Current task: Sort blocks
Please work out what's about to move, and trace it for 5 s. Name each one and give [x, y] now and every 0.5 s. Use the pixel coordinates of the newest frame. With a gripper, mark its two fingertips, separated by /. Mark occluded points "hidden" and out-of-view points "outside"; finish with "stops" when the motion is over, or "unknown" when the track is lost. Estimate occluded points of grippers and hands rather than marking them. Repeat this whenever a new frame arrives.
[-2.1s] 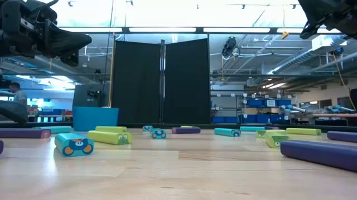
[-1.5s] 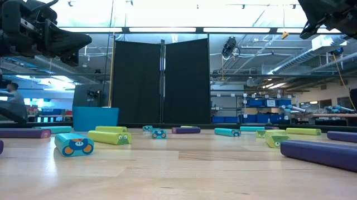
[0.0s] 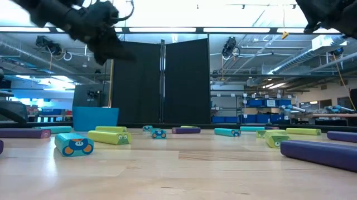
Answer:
yellow-green block: [109, 137] [109, 137] [109, 137] [109, 137] [109, 137] [106, 137] [122, 108] [139, 79] [107, 44] [45, 18] hidden
robot's left gripper: [137, 61]/[137, 60] [131, 102]/[131, 102] [129, 117]/[125, 119] [127, 113]/[117, 112] [123, 122]/[105, 125] [117, 143]/[98, 147] [114, 144]/[103, 146] [143, 115]/[136, 116] [144, 30]/[138, 24] outside outside

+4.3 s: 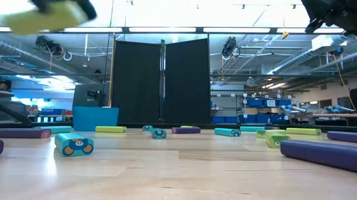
teal block: [252, 129] [252, 129] [252, 129] [252, 129] [252, 129] [252, 129] [252, 129] [252, 129] [252, 129] [252, 129] [233, 111]
robot's left gripper: [52, 27]/[37, 13] outside outside outside [103, 12]/[111, 5] [104, 26]/[114, 20] [105, 22]/[115, 17] [105, 21]/[115, 16] [105, 21]/[115, 16] [106, 20]/[115, 15] [107, 18]/[117, 13]
robot's right gripper: outside outside outside [283, 5]/[281, 8] [252, 35]/[254, 36] [242, 78]/[246, 81] [245, 113]/[248, 113] [249, 130]/[252, 127] [249, 133]/[252, 132] [250, 133]/[251, 132] [227, 112]/[229, 112]

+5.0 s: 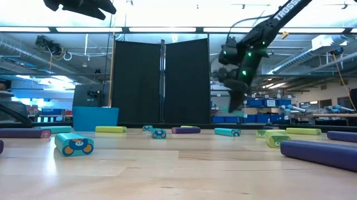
teal block: [233, 111] [185, 83] [161, 61] [126, 66] [106, 85] hidden hidden hidden hidden hidden hidden
robot's left gripper: [107, 18]/[117, 13] [106, 10]/[116, 3] outside outside outside outside outside [102, 4]/outside [102, 3]/outside [102, 3]/outside [107, 20]/[117, 16]
robot's right gripper: [227, 112]/[229, 112] [181, 80]/[183, 82] [156, 57]/[158, 61] [115, 60]/[117, 63] [100, 83]/[103, 86] [99, 83]/[106, 92] [107, 64]/[111, 73] [111, 63]/[114, 69] [114, 62]/[119, 67] [131, 36]/[135, 39] [182, 19]/[185, 22]

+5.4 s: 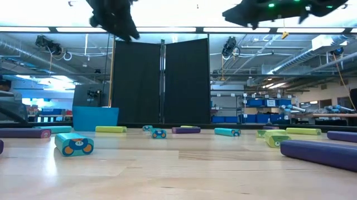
purple block: [186, 130] [186, 130] [186, 130] [186, 130] [186, 130] [186, 130] [188, 130] [210, 105] [264, 59] hidden hidden
robot's left gripper: [133, 44]/[140, 42] [174, 83]/[181, 79] [190, 117]/[199, 118] [188, 119]/[197, 121] [183, 126]/[191, 128] [182, 133]/[191, 134] [188, 138]/[191, 139] [203, 111]/[206, 111] [270, 53]/[276, 49] outside outside
robot's right gripper: [222, 14]/[225, 18] [244, 18]/[245, 24] [244, 19]/[245, 25] [245, 24]/[246, 29] [249, 18]/[250, 24] [249, 18]/[250, 24] [251, 14]/[251, 20] [252, 13]/[252, 20] outside/[253, 2] outside outside

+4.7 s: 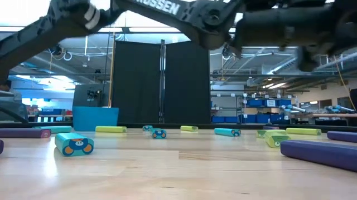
robot's left gripper: outside outside outside outside outside outside outside [329, 32]/[332, 31] [226, 35]/[227, 34] [158, 32]/[159, 31] [149, 42]/[149, 41]
robot's right gripper: outside outside outside outside outside outside outside outside/[245, 7] [245, 41]/[250, 45] [250, 92]/[257, 94] [262, 113]/[270, 114]

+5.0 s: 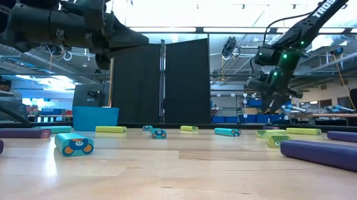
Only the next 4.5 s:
robot's right gripper: [262, 113]/[270, 114] [264, 124]/[277, 124] [267, 129]/[279, 128] [270, 130]/[279, 129] [272, 130]/[278, 130] [272, 130]/[278, 130] [272, 130]/[278, 129] [270, 124]/[276, 123] [271, 112]/[274, 112] [270, 123]/[279, 122]

